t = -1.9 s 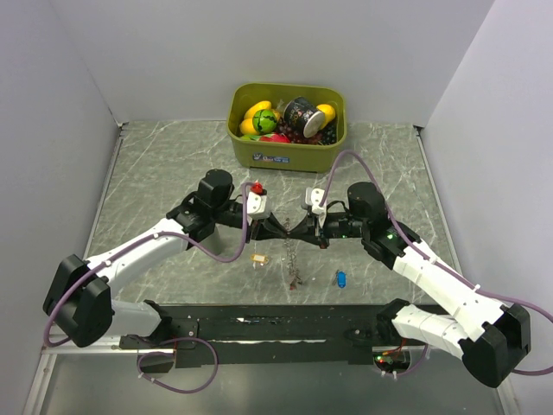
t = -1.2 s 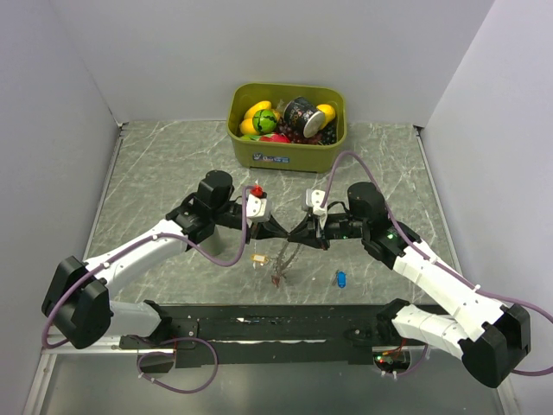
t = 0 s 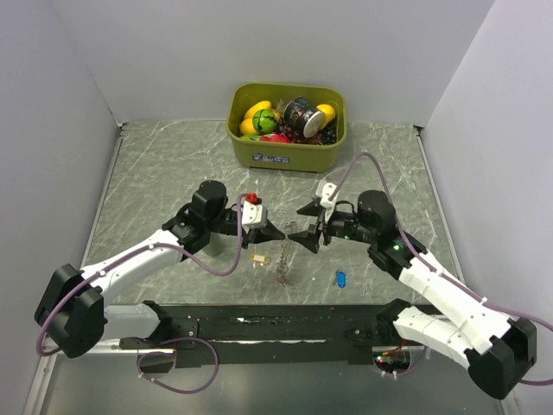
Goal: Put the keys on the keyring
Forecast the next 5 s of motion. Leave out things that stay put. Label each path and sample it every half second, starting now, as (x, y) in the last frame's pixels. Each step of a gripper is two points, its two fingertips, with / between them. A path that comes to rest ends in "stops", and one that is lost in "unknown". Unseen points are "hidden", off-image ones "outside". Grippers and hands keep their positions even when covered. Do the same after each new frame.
key with blue tag: (340, 278) (340, 278) (340, 278) (340, 278) (340, 277) (341, 263) (318, 248) (294, 238) (289, 241) (287, 244) (285, 241)
robot's right gripper: (288, 235)/(296, 211) (312, 214)/(338, 205) (326, 251)/(351, 252) (336, 272)/(349, 272) (338, 272)/(346, 272) (341, 267)/(341, 267) (316, 236)/(316, 236) (295, 230)/(295, 230) (289, 236)/(289, 236) (286, 236)/(286, 236) (285, 233)/(285, 233)

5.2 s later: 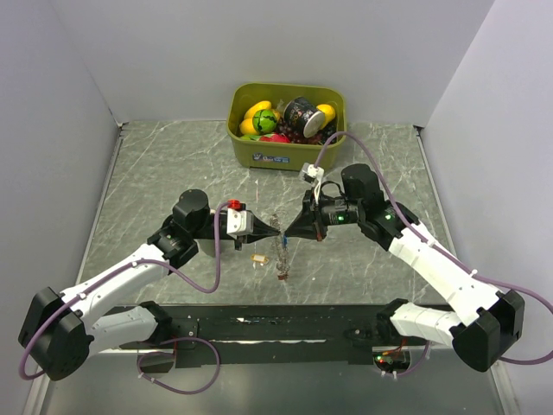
large metal keyring disc: (280, 245) (281, 243) (281, 241) (282, 244) (283, 244) (283, 245) (282, 245) (282, 248) (286, 251) (288, 255) (282, 261)
key with blue tag: (284, 240) (285, 240) (286, 239) (287, 240) (289, 240) (289, 242) (290, 243) (291, 245) (301, 244) (311, 242) (313, 240)
key with red tag: (283, 277) (292, 272) (288, 273) (283, 277) (283, 278) (281, 278) (279, 279) (277, 282) (280, 281) (287, 281) (296, 287)
robot's left gripper: (279, 233)/(279, 233) (280, 231)/(280, 231) (280, 231)/(280, 231) (281, 232)/(281, 232) (281, 232)/(281, 232) (281, 233)/(281, 233) (281, 233)/(281, 233) (282, 234)/(282, 234) (285, 241)/(285, 241) (296, 237)/(296, 237) (296, 230)/(300, 244)
robot's right gripper: (285, 232)/(285, 232) (287, 230)/(287, 230) (288, 231)/(288, 231) (289, 232)/(289, 232) (289, 232)/(289, 232) (289, 234)/(289, 234) (291, 234)/(291, 234) (291, 235)/(291, 235) (306, 238)/(306, 238) (316, 244)/(330, 246) (317, 236)/(339, 237)

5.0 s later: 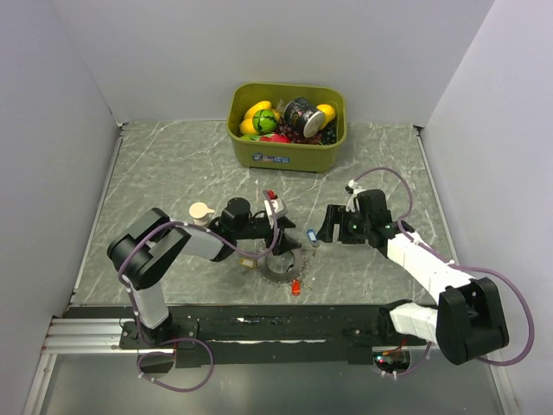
large metal keyring disc: (282, 262) (282, 260) (282, 260) (282, 260) (282, 260) (282, 260) (282, 260) (282, 260) (289, 251) (302, 248) (299, 243)
key with red tag: (296, 287) (296, 287) (296, 287) (296, 287) (296, 287) (296, 287) (296, 287) (296, 287) (296, 274) (309, 275) (310, 271)
robot's left gripper: (295, 227)/(301, 245) (275, 181)/(295, 201) (264, 199)/(288, 204) (275, 221)/(293, 224) (296, 239)/(305, 241) (299, 248)/(306, 250) (300, 248)/(306, 249) (303, 250)/(303, 250) (305, 235)/(305, 235) (303, 233)/(303, 233) (295, 229)/(295, 229)
robot's right gripper: (317, 236)/(339, 237) (315, 227)/(337, 225) (303, 245)/(323, 242) (300, 254)/(315, 255) (307, 246)/(313, 248) (308, 250)/(311, 252) (308, 251)/(308, 251) (309, 251)/(309, 251) (308, 223)/(324, 220) (306, 229)/(314, 217) (305, 235)/(305, 223)

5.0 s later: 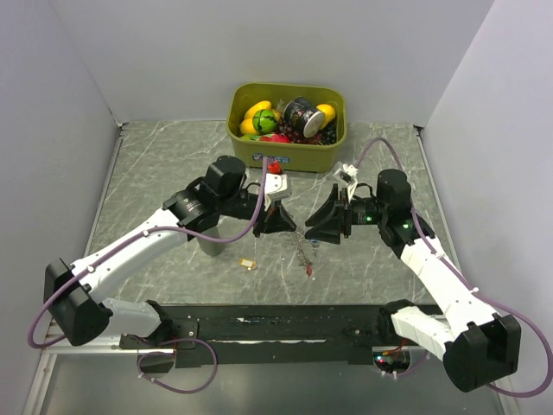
large metal keyring disc: (299, 242) (297, 241) (293, 241) (295, 230) (296, 221) (297, 216) (298, 217) (295, 216) (284, 215) (283, 225) (283, 229)
key with red tag: (309, 271) (296, 275) (289, 276) (284, 264) (283, 255) (284, 249) (291, 251) (300, 247) (298, 236) (286, 251) (275, 258)
robot's left gripper: (295, 229)/(295, 229) (297, 230)/(297, 230) (297, 227)/(297, 227) (287, 188)/(291, 205) (297, 190)/(297, 201) (299, 197)/(299, 202) (300, 202)/(300, 202) (293, 195)/(293, 195) (286, 206)/(286, 206) (286, 212)/(286, 212) (289, 216)/(289, 216)
robot's right gripper: (304, 235)/(305, 223) (298, 236)/(297, 227) (296, 228)/(296, 228) (302, 214)/(302, 214) (303, 202)/(303, 202) (303, 201)/(303, 201) (303, 200)/(303, 200) (304, 207)/(313, 189) (298, 201)/(303, 183) (294, 217)/(296, 198) (289, 219)/(290, 202)

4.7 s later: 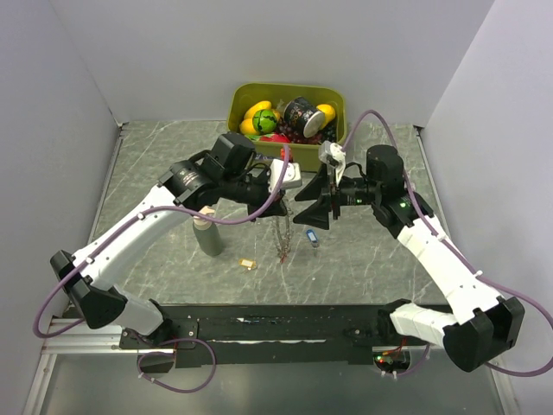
large metal keyring disc: (283, 228) (283, 229) (275, 226) (280, 220) (275, 215) (277, 219) (279, 216) (281, 211) stops
key with red tag: (283, 256) (271, 258) (244, 241) (265, 241) (260, 237) (263, 242) (266, 240) (272, 238) (274, 238) (275, 239) (283, 237)
robot's left gripper: (286, 214)/(286, 214) (288, 215)/(288, 215) (287, 211)/(287, 211) (272, 182)/(277, 201) (282, 183)/(283, 198) (295, 189)/(295, 197) (292, 183)/(293, 195) (290, 185)/(291, 199) (294, 186)/(294, 195) (296, 188)/(296, 188) (295, 182)/(295, 182)
robot's right gripper: (292, 219)/(294, 198) (287, 215)/(288, 208) (288, 211)/(288, 211) (292, 205)/(292, 205) (294, 197)/(294, 197) (296, 194)/(296, 194) (298, 190)/(298, 190) (299, 186)/(299, 186) (298, 185)/(298, 185) (297, 186)/(297, 186) (301, 197)/(314, 166)

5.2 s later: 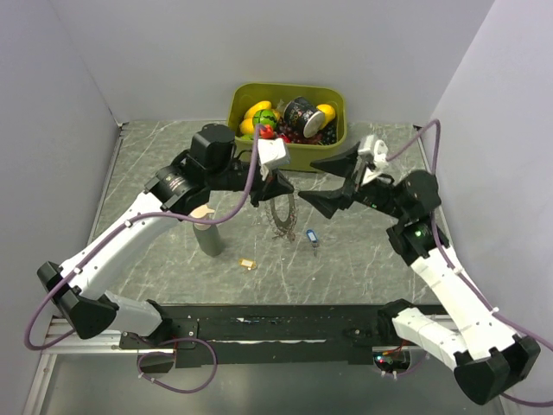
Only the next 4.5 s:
large metal keyring disc: (282, 209) (282, 214) (282, 218) (284, 217) (285, 215) (286, 213) (287, 211) (290, 205) (291, 202) (284, 201)
key with red tag: (289, 235) (290, 241) (291, 247) (288, 248) (284, 248) (279, 248) (279, 246) (278, 241) (275, 238) (275, 237)
robot's left gripper: (293, 190)/(293, 190) (288, 201)/(288, 201) (289, 201)/(289, 201) (289, 199)/(289, 199) (266, 167)/(273, 187) (282, 173)/(282, 183) (291, 187)/(290, 194) (295, 191)/(295, 191) (294, 183)/(294, 183) (283, 184)/(283, 184)
robot's right gripper: (299, 190)/(310, 163) (294, 200)/(296, 188) (291, 202)/(292, 196) (290, 198)/(290, 198) (293, 199)/(293, 199) (296, 190)/(296, 190) (296, 189)/(296, 189) (297, 188)/(297, 188) (298, 190)/(299, 179) (306, 192)/(317, 164)

